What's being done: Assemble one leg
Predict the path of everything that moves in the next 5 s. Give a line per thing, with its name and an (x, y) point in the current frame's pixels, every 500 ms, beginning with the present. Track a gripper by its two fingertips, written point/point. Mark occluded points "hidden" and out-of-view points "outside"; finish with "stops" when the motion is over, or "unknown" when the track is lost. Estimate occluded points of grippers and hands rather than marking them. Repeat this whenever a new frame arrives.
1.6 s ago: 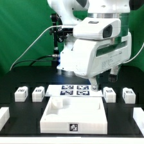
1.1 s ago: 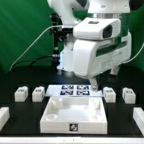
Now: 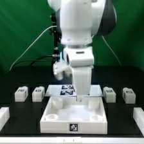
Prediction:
white square tabletop: (74, 116) (74, 116) (77, 116) (82, 117) (85, 118) (92, 119) (101, 122) (109, 124) stops
gripper: (80, 101)/(77, 92) (75, 108)/(71, 99) (73, 104)/(72, 103) (73, 104)/(72, 103) (73, 104)/(73, 103) (93, 109)/(93, 108) (102, 109)/(101, 108) (102, 112)/(101, 107) (102, 116)/(100, 103) (102, 117)/(100, 103) (102, 108)/(104, 95)

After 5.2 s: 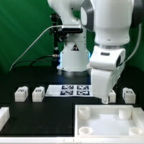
white table leg with tags: (129, 95) (129, 95) (129, 95) (129, 95) (129, 95) (131, 96) (132, 96) (132, 96) (129, 72) (130, 76) (121, 82)
gripper: (108, 100)/(115, 90) (119, 93)/(136, 88) (126, 92)/outside (123, 89)/(143, 87) (122, 93)/(142, 92) (125, 94)/(140, 93) (128, 94)/(136, 93) (127, 93)/(136, 93) (124, 72)/(134, 70) (120, 78)/(130, 75) (111, 81)/(124, 79)

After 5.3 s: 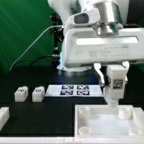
white table leg with tags: (115, 85) (134, 97) (138, 112) (139, 111) (140, 111) (137, 115) (137, 116) stops
gripper: (108, 86)/(120, 84) (127, 103)/(140, 100) (129, 112)/(141, 110) (131, 112)/(142, 109) (132, 110)/(143, 108) (129, 116)/(140, 114) (130, 117)/(141, 114) (122, 119)/outside (122, 119)/outside (118, 108)/outside (127, 109)/outside

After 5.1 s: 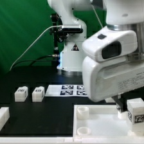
white square tabletop: (108, 124) (106, 122) (104, 120) (104, 120) (104, 120) (104, 120) (104, 120) (105, 119) (107, 119) (109, 122) (109, 123)
white table leg with tags: (137, 117) (132, 112) (129, 107) (129, 106) (129, 106) (129, 106) (129, 106) (129, 106) (131, 108) (136, 112) (137, 114)
gripper: (126, 110)/outside (127, 122)/outside (138, 118)/(139, 118) (139, 118)/(139, 118) (127, 106)/outside (122, 106)/outside (118, 105)/(142, 98) (120, 105)/(136, 100) (124, 108)/(140, 103) (131, 109)/outside (135, 108)/outside

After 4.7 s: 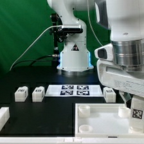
white table leg with tags: (138, 114) (137, 114) (137, 114) (137, 114) (137, 114) (136, 114) (137, 115) (137, 116) (136, 117) (137, 117) (138, 117)
gripper: (133, 108)/outside (135, 107)/outside (129, 105)/outside (127, 106)/outside (131, 112)/outside (133, 113)/outside (133, 113)/outside (128, 113)/(142, 115) (129, 111)/(137, 115) (140, 109)/(140, 114) (134, 106)/outside

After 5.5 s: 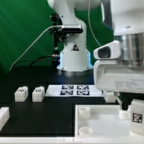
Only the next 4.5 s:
gripper: (128, 110)/outside (136, 112)/outside (136, 111)/(143, 116) (139, 112)/(143, 117) (129, 110)/outside (123, 115)/outside (132, 114)/outside (134, 113)/(136, 118) (134, 111)/(139, 121) (132, 108)/outside

